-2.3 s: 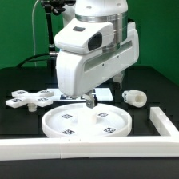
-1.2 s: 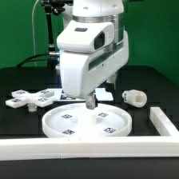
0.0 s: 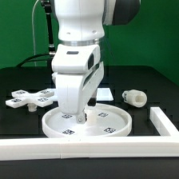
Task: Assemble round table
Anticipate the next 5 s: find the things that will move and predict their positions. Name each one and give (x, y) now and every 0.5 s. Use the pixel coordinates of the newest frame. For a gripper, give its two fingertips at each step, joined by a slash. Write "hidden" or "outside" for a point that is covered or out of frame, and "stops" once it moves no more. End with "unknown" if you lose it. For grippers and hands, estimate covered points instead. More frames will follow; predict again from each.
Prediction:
white round tabletop: (87, 122) (87, 123) (87, 123) (87, 123) (104, 125) (110, 126) (110, 124) (109, 121) (108, 118) stops
gripper: (83, 120)/(91, 106) (82, 125)/(90, 111) (84, 123)/(89, 113) (84, 123)/(89, 113) (102, 125)/(107, 115) (108, 125)/(113, 115) (106, 128)/(114, 113) (114, 103)/(129, 93) (118, 101)/(132, 92) (119, 95)/(139, 88) (130, 93)/(147, 86)

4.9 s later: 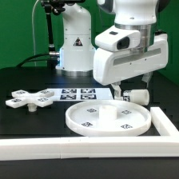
white cylindrical table leg: (133, 97) (133, 97) (133, 97) (133, 97) (133, 97) (133, 97) (133, 97) (134, 97) (132, 88) (127, 81) (123, 76)
gripper: (124, 95)/(143, 88) (140, 90)/(153, 82) (137, 88)/(150, 80) (131, 85)/(145, 76) (127, 87)/(140, 79) (134, 92)/(147, 85) (134, 98)/(147, 90) (136, 99)/(144, 94) (134, 93)/(142, 87) (126, 70)/(135, 64) (121, 74)/(131, 69)

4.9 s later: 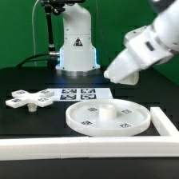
white round tabletop: (108, 117) (108, 117) (108, 117) (108, 117) (108, 117) (108, 117) (108, 117) (108, 117) (108, 117) (106, 117) (102, 117)
white cylindrical table leg: (123, 76) (125, 74) (124, 73) (118, 71) (112, 73) (110, 79) (109, 81) (113, 86) (114, 89) (111, 90) (111, 96)
gripper: (122, 77)/(132, 72) (122, 73)/(134, 68) (117, 67)/(131, 64) (114, 70)/(128, 67) (96, 69)/(111, 68) (99, 72)/(115, 71) (101, 74)/(117, 73) (104, 80)/(121, 78) (105, 83)/(121, 81) (102, 85)/(118, 84) (99, 86)/(119, 86)

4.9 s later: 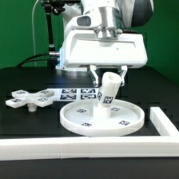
white cylindrical table leg: (109, 91) (117, 112) (108, 116) stops
gripper: (101, 86)/(117, 85) (97, 84)/(123, 84) (98, 85)/(124, 84) (100, 87)/(124, 86) (108, 88)/(131, 85) (111, 93)/(126, 90) (111, 94)/(121, 93) (127, 94)/(130, 93) (133, 94)/(128, 94) (142, 97)/(134, 96) (156, 96)/(141, 97)

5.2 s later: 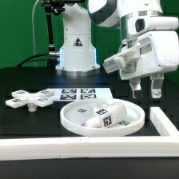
white cylindrical table leg: (108, 116) (108, 116) (108, 116) (108, 116) (108, 116) (108, 116) (108, 116) (108, 116) (108, 116) (106, 116) (103, 116)
gripper: (155, 96)/(140, 97) (147, 96)/(133, 97) (163, 96)/(152, 95) (142, 97)/(131, 94) (141, 100)/(127, 97) (136, 100)/(123, 95) (127, 108)/(115, 99) (124, 112)/(112, 101) (124, 116)/(112, 105) (120, 115)/(112, 108) (118, 116)/(111, 109)

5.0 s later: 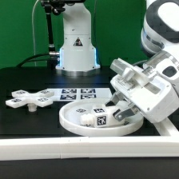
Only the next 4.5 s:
white round tabletop: (101, 117) (99, 117) (98, 116) stops
white cylindrical table leg: (103, 116) (105, 115) (108, 114) (110, 114) (111, 114) (114, 73) (113, 73) (112, 71) (107, 68) (96, 65)
gripper: (118, 116)/(111, 109) (117, 117)/(110, 109) (121, 121)/(110, 108) (121, 121)/(111, 110) (120, 116)/(113, 109) (121, 75)/(117, 70) (116, 75)/(114, 72) (116, 70)/(118, 68) (105, 66)/(110, 65) (93, 63)/(103, 62)

